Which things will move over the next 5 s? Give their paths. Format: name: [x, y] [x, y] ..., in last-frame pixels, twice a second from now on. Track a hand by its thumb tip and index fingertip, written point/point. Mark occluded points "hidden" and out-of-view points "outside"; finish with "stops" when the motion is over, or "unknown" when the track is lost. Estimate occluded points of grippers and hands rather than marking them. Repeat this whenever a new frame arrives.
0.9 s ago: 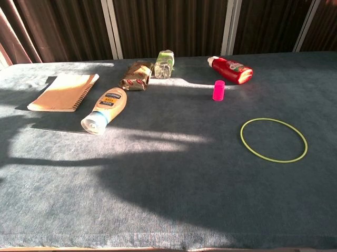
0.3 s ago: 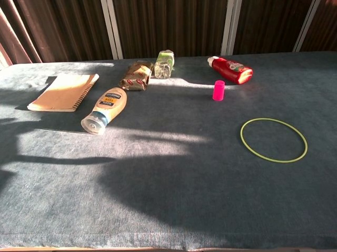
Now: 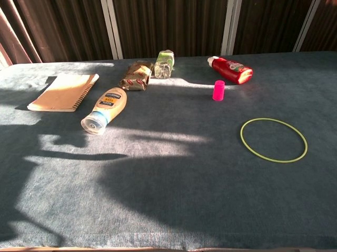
thin yellow-green ring: [274, 140] [274, 140] [274, 140] [274, 140] [273, 139] [289, 123] [294, 110] [266, 91] [236, 72] [216, 82] [205, 98]
five-fingered robot hand: outside [310, 152]/[305, 149] [300, 157]/[292, 152] [294, 161]/[286, 156] [292, 161]/[287, 158] [293, 155]/[291, 152] [289, 142]/[286, 139] [262, 113]/[259, 111] [232, 91]/[229, 89] [212, 103]/[209, 100] [215, 114]/[212, 111]

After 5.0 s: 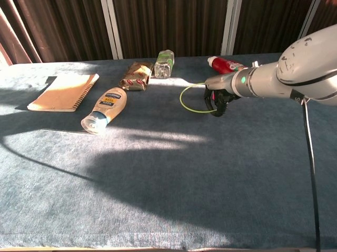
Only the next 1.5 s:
thin yellow-green ring: [205, 98] [206, 102] [207, 105] [207, 105]
five-fingered robot hand: [215, 114]/[212, 111] [239, 123]/[215, 98] [284, 130]/[244, 82] [330, 130]/[284, 69]

